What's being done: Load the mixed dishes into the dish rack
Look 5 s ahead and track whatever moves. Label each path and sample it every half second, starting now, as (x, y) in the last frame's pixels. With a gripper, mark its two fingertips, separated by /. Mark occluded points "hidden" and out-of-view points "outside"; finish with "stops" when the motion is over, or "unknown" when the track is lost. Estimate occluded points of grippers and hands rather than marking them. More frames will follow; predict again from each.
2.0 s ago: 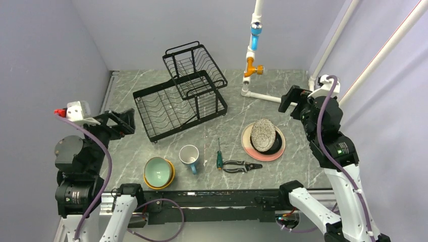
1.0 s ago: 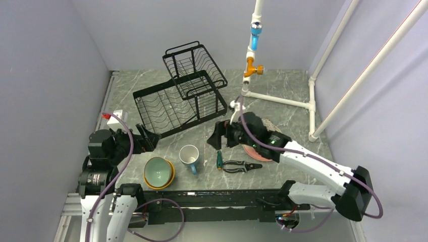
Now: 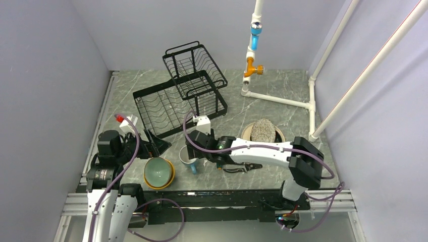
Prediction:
blue mug: (190, 157) (191, 158) (202, 150) (213, 143) (222, 140) (227, 139) (229, 138) (231, 137) (214, 132) (195, 127) (157, 118)
robot's left gripper: (157, 145)/(170, 143) (159, 144)/(171, 142) (165, 143)/(176, 141) (182, 144)/(188, 144) (208, 153)/(211, 154) (224, 154)/(226, 154) (227, 148)/(228, 148) (231, 149)/(232, 149) (220, 145)/(222, 145) (197, 138)/(199, 138) (150, 129)/(154, 129)
robot's right gripper: (190, 150)/(204, 147) (196, 152)/(199, 151) (205, 151)/(207, 151) (223, 138)/(224, 138) (231, 134)/(232, 134) (233, 134)/(232, 134) (234, 133)/(234, 134) (234, 133)/(234, 134) (234, 135)/(233, 136) (234, 134)/(236, 136) (235, 133)/(241, 137)

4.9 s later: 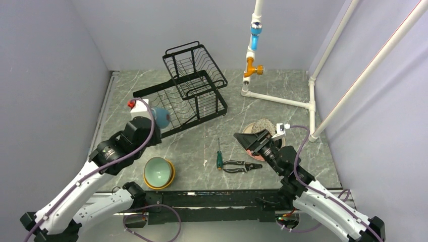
blue mug: (157, 118) hidden hidden (148, 98) stops
robot's left gripper: (156, 130)/(159, 130) (142, 115)/(145, 114) (141, 99)/(144, 98) (146, 101)/(149, 100) (146, 106)/(149, 105) (146, 105)/(148, 105) (143, 105)/(150, 103) (139, 104)/(152, 100) (129, 95)/(147, 87) (119, 81)/(139, 74) (125, 77)/(145, 72)
robot's right gripper: (235, 133)/(241, 137) (234, 133)/(242, 137) (237, 130)/(246, 134) (240, 130)/(249, 134) (239, 130)/(249, 134) (239, 130)/(249, 134) (238, 130)/(248, 135) (239, 130)/(249, 135) (238, 129)/(251, 134) (209, 143)/(225, 139) (166, 155)/(182, 147)

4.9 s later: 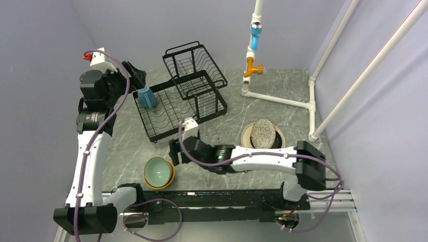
pale green bowl: (158, 172) hidden hidden hidden hidden (219, 128) (240, 113) (239, 109) (236, 109) (235, 111) (233, 112)
robot's left gripper: (124, 77)/(144, 72) (125, 77)/(145, 72) (126, 78)/(145, 73) (127, 78)/(147, 73) (137, 76)/(155, 74) (185, 81)/(194, 85) (211, 97)/(216, 102) (221, 107)/(225, 111) (222, 109)/(226, 112) (225, 111)/(228, 114) (222, 113)/(227, 116)
robot's right gripper: (170, 154)/(185, 146) (160, 164)/(172, 156) (167, 162)/(171, 160) (167, 161)/(169, 159) (181, 144)/(183, 143) (229, 125)/(230, 125) (248, 112)/(249, 113) (245, 109)/(245, 109) (242, 108)/(242, 109) (239, 110)/(240, 111) (236, 112)/(237, 112)

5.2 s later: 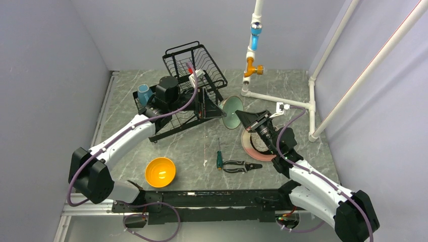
pale green bowl: (232, 112) (232, 113) (223, 111) (185, 89) (143, 77) hidden hidden hidden hidden hidden (160, 120)
robot's left gripper: (222, 113)/(226, 115) (221, 112)/(226, 115) (218, 112)/(223, 118) (173, 86)/(185, 91) (133, 87)/(152, 91) (138, 110)/(154, 117) (145, 110)/(159, 119) (146, 115)/(158, 124) (146, 113)/(159, 121) (146, 112)/(162, 121) (147, 109)/(164, 118)
robot's right gripper: (236, 111)/(237, 111) (236, 111)/(237, 111) (230, 111)/(237, 112) (232, 107)/(241, 108) (232, 109)/(242, 110) (239, 114)/(249, 112) (242, 117)/(253, 115) (241, 117)/(251, 116) (239, 118)/(249, 118) stops

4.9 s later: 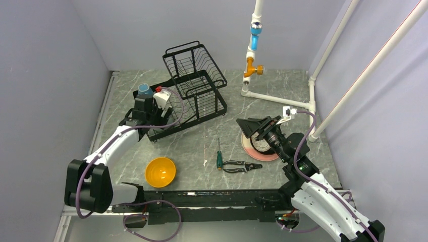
pale green bowl: (160, 120) (162, 121) (162, 120) (165, 114) (168, 105) (170, 97) stops
robot's left gripper: (147, 110)/(164, 119) (146, 110)/(162, 113) (153, 118)/(165, 119) (159, 112)/(167, 112) (162, 103)/(170, 103) (162, 95)/(170, 95) (159, 102)/(170, 101) (138, 89)/(156, 88) (128, 93)/(149, 90) (138, 93)/(157, 93) (140, 93)/(159, 94)
robot's right gripper: (238, 119)/(248, 118) (237, 119)/(248, 119) (237, 119)/(247, 119) (238, 119)/(248, 119) (238, 119)/(249, 119) (237, 118)/(248, 118) (237, 118)/(249, 119) (238, 120)/(253, 122) (200, 149)/(215, 146) (167, 159)/(183, 154) (165, 166)/(177, 159)

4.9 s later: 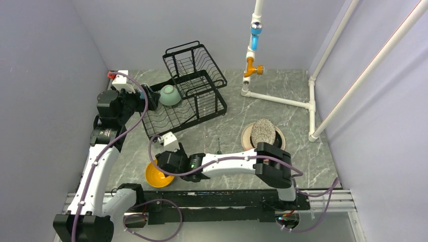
orange bowl: (161, 172) (161, 172) (160, 172) (161, 170) (169, 163) (191, 148) (218, 134) (229, 126) (228, 122) (226, 120) (225, 118)
robot's left gripper: (140, 93)/(159, 94) (141, 93)/(159, 94) (142, 93)/(160, 94) (143, 93)/(161, 95) (145, 93)/(163, 95) (165, 90)/(178, 97) (199, 108)/(205, 119) (212, 115)/(212, 125) (214, 117)/(212, 123) (216, 120)/(213, 124) (215, 121)/(213, 125)
robot's right gripper: (164, 165)/(176, 158) (168, 165)/(174, 161) (169, 163)/(171, 162) (168, 159)/(170, 158) (176, 152)/(177, 151) (204, 139)/(205, 138) (233, 130)/(234, 130) (241, 123)/(241, 123) (240, 119)/(241, 119) (237, 116)/(237, 116) (235, 114)/(236, 114)

